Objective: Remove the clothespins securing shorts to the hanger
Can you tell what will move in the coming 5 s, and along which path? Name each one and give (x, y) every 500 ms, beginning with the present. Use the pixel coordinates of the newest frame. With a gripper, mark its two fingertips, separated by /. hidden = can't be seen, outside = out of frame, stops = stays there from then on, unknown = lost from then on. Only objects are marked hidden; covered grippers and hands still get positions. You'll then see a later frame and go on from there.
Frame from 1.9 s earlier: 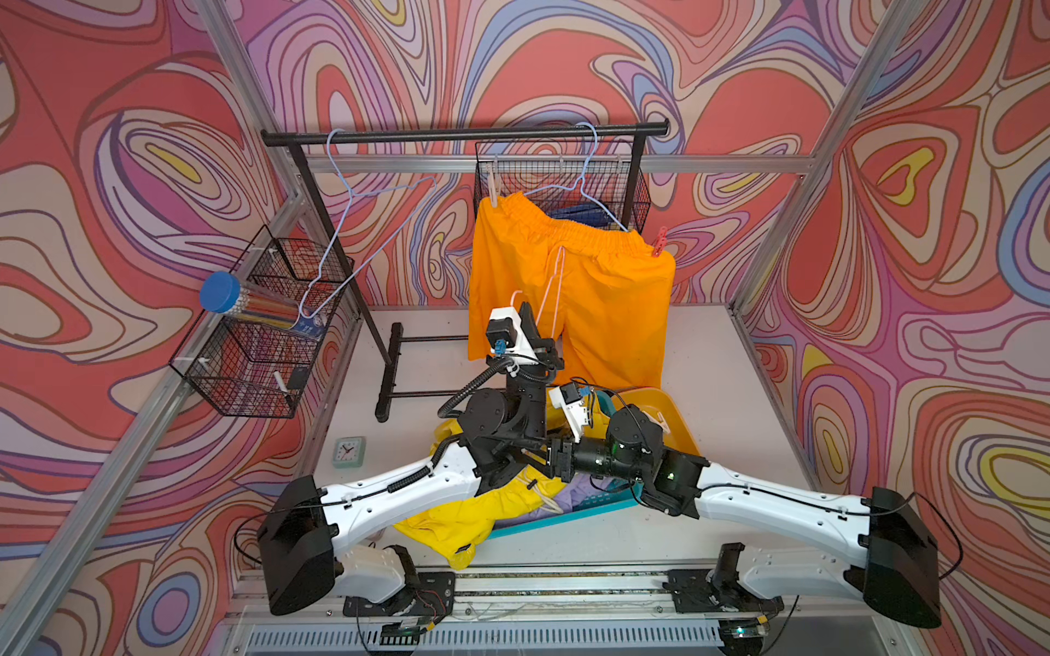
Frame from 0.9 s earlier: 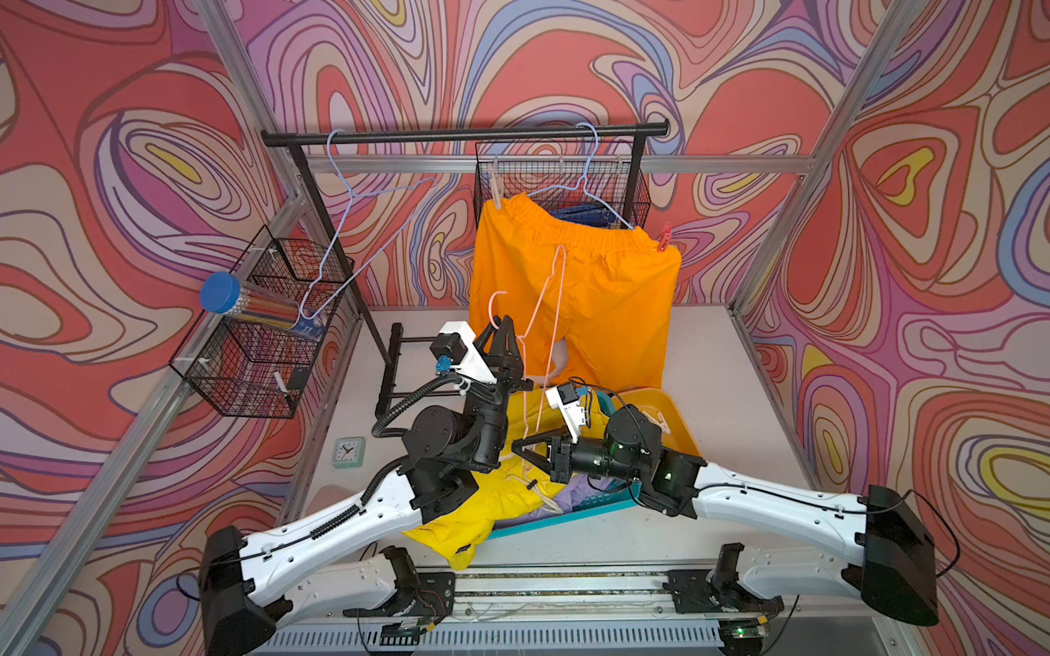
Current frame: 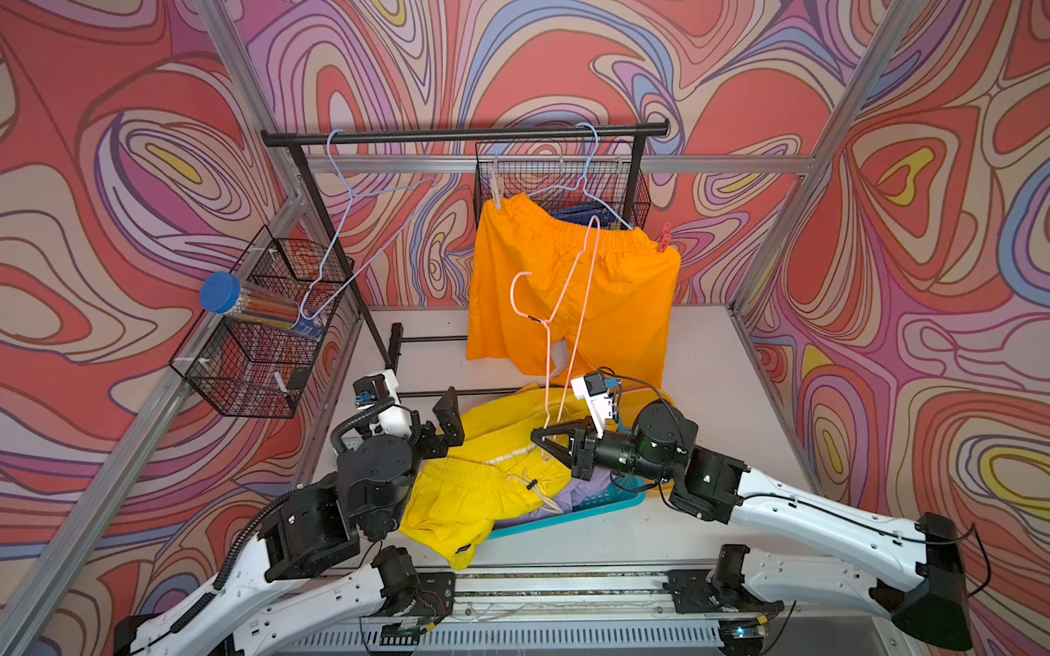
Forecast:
pink wire hanger: (559, 317) (579, 315) (575, 315) (581, 312) (588, 316) (628, 311) (712, 309) (682, 311) (656, 309) (646, 303) (643, 299)
yellow shorts: (497, 467) (497, 467) (498, 467) (504, 464) (508, 460) (518, 448) (541, 445) (530, 453) stops
robot's left gripper: (402, 397)/(455, 389) (382, 459)/(436, 446) (419, 491)/(454, 476) (445, 475)/(447, 475) (454, 457)/(456, 456) (523, 392)/(525, 392) (627, 394)/(628, 393) (612, 435)/(613, 435) (602, 435)/(625, 438) (561, 423)/(602, 436) (542, 424)/(583, 446)
robot's right gripper: (533, 435)/(533, 434) (548, 437)/(549, 435) (549, 440)/(550, 439) (553, 439)/(554, 438) (556, 442)/(557, 440) (579, 437)/(579, 436) (628, 430)/(629, 429) (614, 432)/(615, 430) (601, 432)/(602, 430) (595, 421)/(596, 420) (586, 415)/(588, 415)

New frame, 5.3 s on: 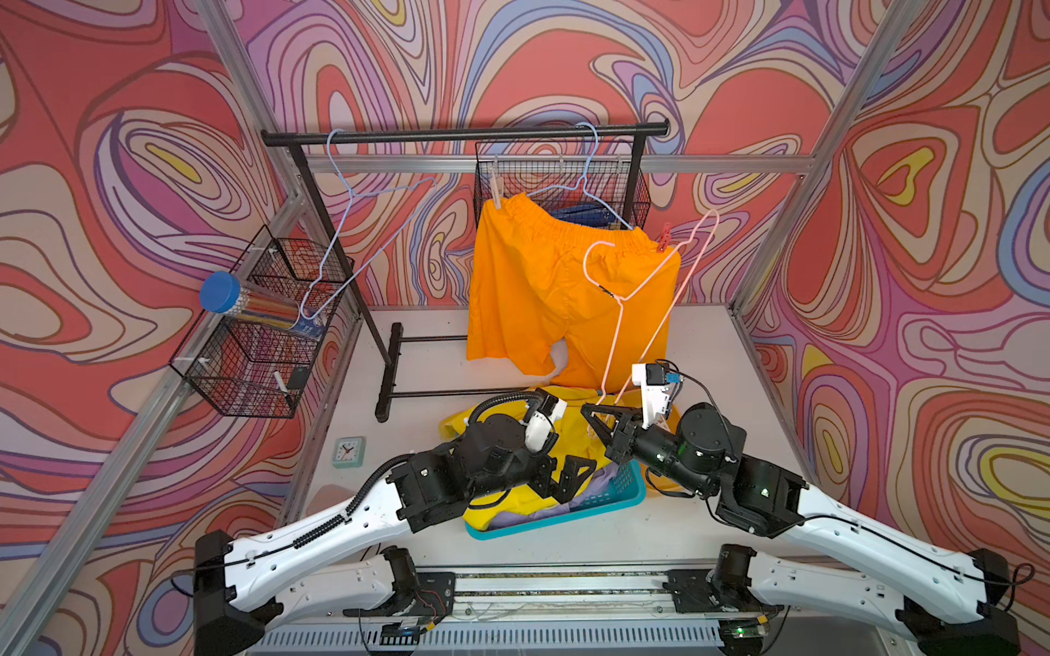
pink wire hanger: (645, 297) (652, 300) (653, 301) (657, 304) (615, 280) (525, 278) (437, 281) (433, 274) (445, 255) (438, 218) (433, 218)
robot's left gripper: (557, 437)/(595, 464) (571, 432)/(596, 451) (581, 425)/(595, 435) (598, 428)/(600, 429) (573, 411)/(575, 412) (506, 414)/(508, 415) (435, 417)/(437, 417) (418, 388)/(420, 388) (436, 362)/(438, 362) (440, 316)/(442, 316) (442, 316)/(444, 315)
robot's right gripper: (583, 408)/(585, 407) (584, 403)/(585, 403) (583, 406)/(584, 406) (586, 407)/(587, 407) (603, 414)/(614, 411) (628, 418)/(643, 415) (617, 419)/(637, 417) (608, 422)/(630, 420) (609, 422)/(630, 419) (607, 424)/(630, 418) (598, 425)/(624, 418)

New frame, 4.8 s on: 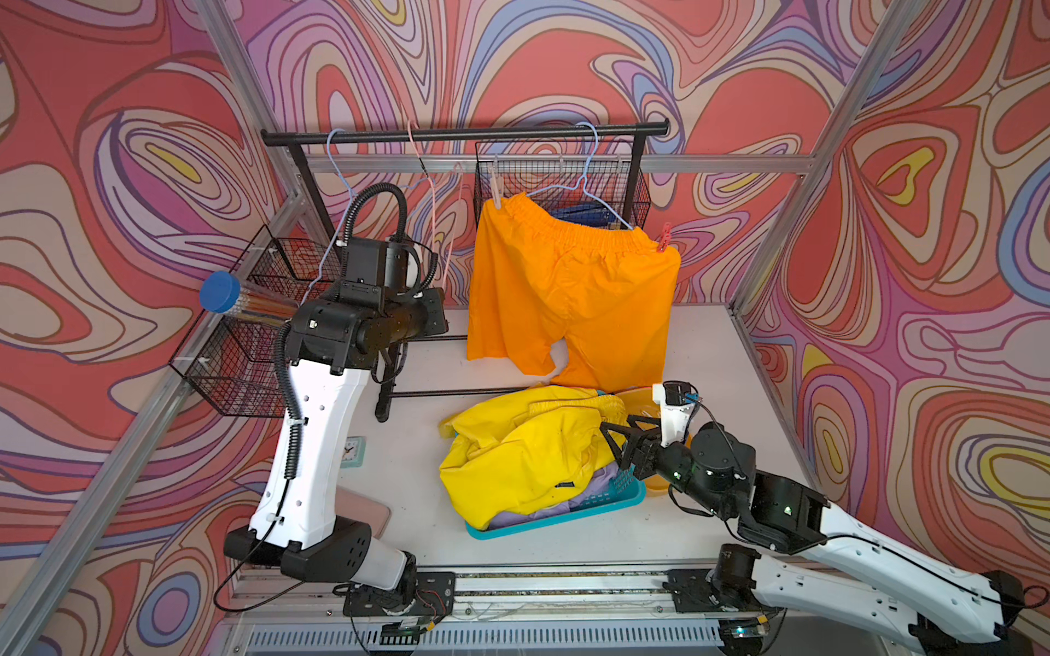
orange shorts: (571, 295) (571, 295) (571, 295) (571, 295) (571, 295) (571, 295) (571, 295) (570, 297) (576, 294) (588, 285) (600, 277)
light blue wire hanger: (582, 198) (582, 198) (582, 198) (582, 198) (582, 198) (582, 198) (582, 198) (580, 201) (580, 191) (581, 174) (582, 156)
light blue wire hanger: (345, 235) (345, 235) (345, 235) (345, 235) (351, 235) (358, 235) (363, 232) (369, 229) stops
red clothespin: (664, 239) (664, 239) (664, 239) (664, 239) (664, 239) (664, 239) (664, 239) (661, 243) (665, 229) (675, 202) (685, 176)
robot's left gripper: (438, 310)/(440, 310) (437, 354)/(467, 350) (455, 395)/(497, 388) (481, 416)/(520, 412) (495, 421)/(532, 421) (499, 427)/(535, 426) (500, 427)/(536, 427) (508, 425)/(541, 425) stops
robot's right gripper: (602, 425)/(628, 418) (593, 424)/(620, 416) (607, 406)/(638, 399) (634, 343)/(668, 343) (669, 303)/(704, 307) (667, 272)/(701, 261) (646, 272)/(668, 254) (644, 273)/(656, 261) (646, 260)/(648, 258) (649, 229)/(651, 227) (665, 200)/(666, 198)

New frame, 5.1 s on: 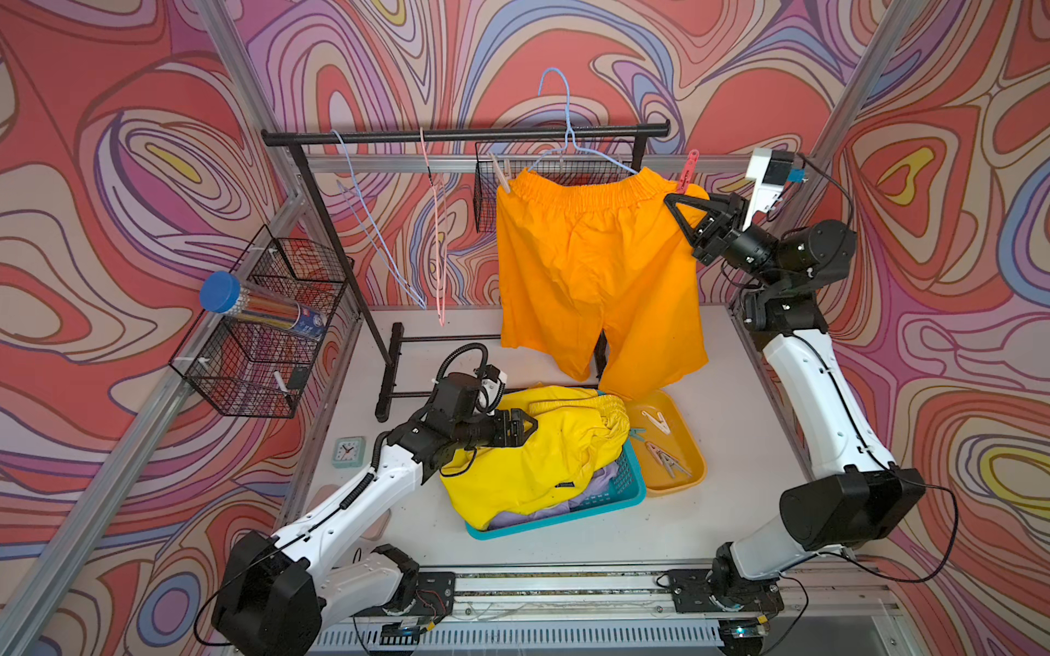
orange shorts: (602, 276) (599, 295) (610, 320) (627, 353) (614, 384) (590, 410) (566, 436) (579, 448) (582, 446) (579, 448) (574, 444)
light blue wire hanger: (582, 153) (577, 177) (584, 207) (598, 244) (581, 281) (545, 319) (509, 358) (517, 384) (520, 384) (514, 390) (507, 391)
light blue wire hanger: (376, 226) (371, 227) (366, 229) (364, 230) (361, 232) (359, 233) (356, 235) (354, 235) (351, 235) (361, 233) (367, 229)
red clothespin: (687, 171) (692, 198) (712, 234) (733, 282) (698, 326) (634, 363) (569, 400) (576, 405) (577, 410) (569, 413) (563, 429)
beige clothespin: (502, 175) (492, 196) (488, 219) (487, 243) (475, 266) (457, 293) (438, 320) (454, 376) hidden hidden hidden
robot's left gripper: (511, 425)/(537, 425) (494, 425)/(530, 422) (489, 403)/(526, 397) (499, 335)/(539, 328) (498, 328)/(539, 321) (482, 391)/(521, 384) (484, 416)/(522, 411) (474, 436)/(512, 428) (498, 418)/(524, 396) (500, 386)/(514, 368) (516, 368)/(517, 367)
robot's right gripper: (669, 195)/(670, 193) (650, 231)/(651, 229) (687, 261)/(689, 257) (715, 307)/(715, 303) (668, 349)/(667, 347) (551, 402)/(551, 400) (555, 421)/(556, 419) (565, 423)/(566, 422) (566, 426)/(568, 425) (560, 430)/(562, 429) (560, 436)/(561, 434)

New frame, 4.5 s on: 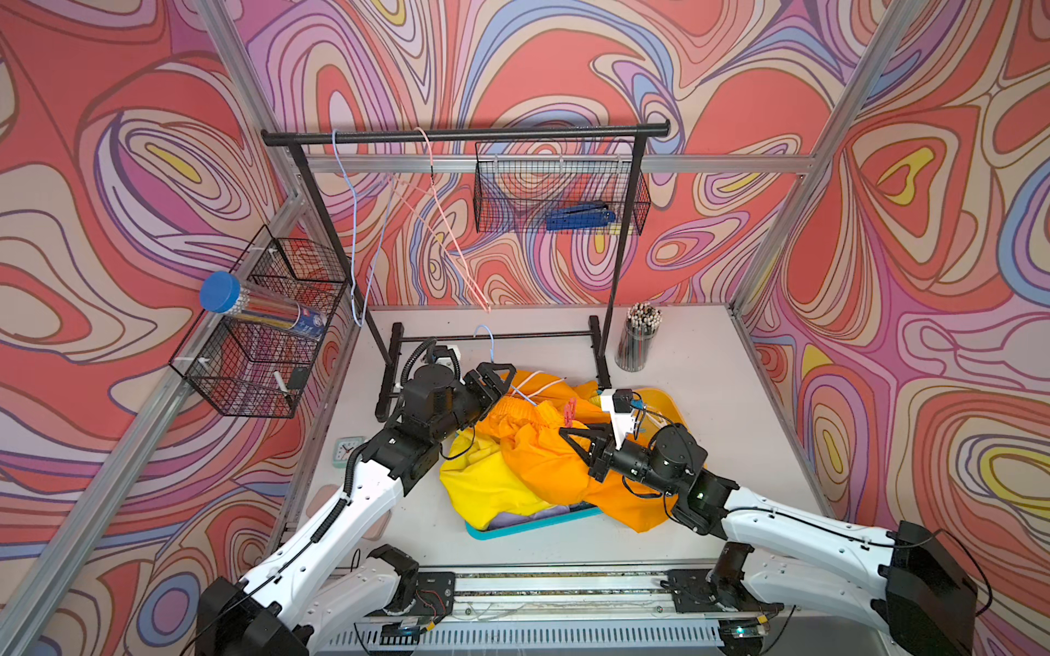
light blue wire hanger: (361, 233) (367, 229) (374, 226) (381, 225) (382, 225) (379, 225) (374, 226) (371, 226) stops
red clothespin: (569, 413) (563, 429) (557, 441) (555, 439) (553, 438) (552, 437) (550, 436) hidden hidden hidden hidden
beige clothespin: hidden hidden (462, 333) (456, 331) (454, 330) (456, 331) (457, 332) (460, 333) (479, 335) (503, 338) (531, 345)
robot's left gripper: (500, 386)/(514, 368) (516, 368)/(517, 367) (506, 378)/(506, 377) (501, 379)/(502, 377) (499, 378)/(500, 377) (500, 379)/(501, 378) (500, 380)/(501, 378) (501, 388)/(501, 387) (506, 405)/(507, 404) (509, 419)/(510, 418) (519, 425)/(520, 425)
robot's right gripper: (560, 430)/(562, 429) (560, 436)/(561, 434) (563, 442)/(571, 427) (550, 442)/(562, 422) (539, 443)/(551, 423) (538, 438)/(545, 426) (546, 425)/(551, 418) (605, 394)/(613, 392) (650, 396)/(661, 397) (634, 398)/(661, 401) (610, 385)/(640, 386)

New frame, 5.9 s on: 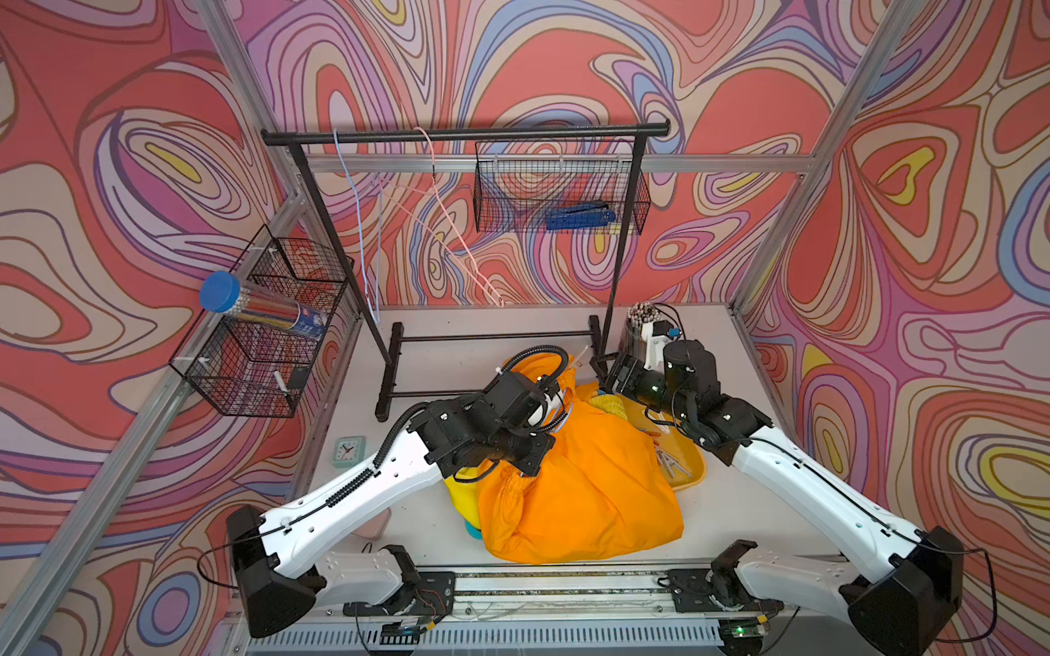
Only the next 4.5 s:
pink wire hanger: (456, 225) (455, 225) (453, 225) (450, 225) (445, 226) (441, 226) (437, 228) stops
beige clothespin: (581, 359) (583, 358) (585, 358) (590, 358) (596, 358) (602, 359) (642, 391) (653, 422) (653, 431) (653, 431)
robot's right gripper: (592, 360)/(614, 372) (585, 351)/(606, 369) (582, 348)/(598, 362) (583, 353)/(591, 360) (587, 352)/(593, 357) (607, 345)/(613, 350) (648, 365)/(655, 368) (658, 397)/(670, 402) (632, 390)/(656, 396) (597, 390)/(614, 387)

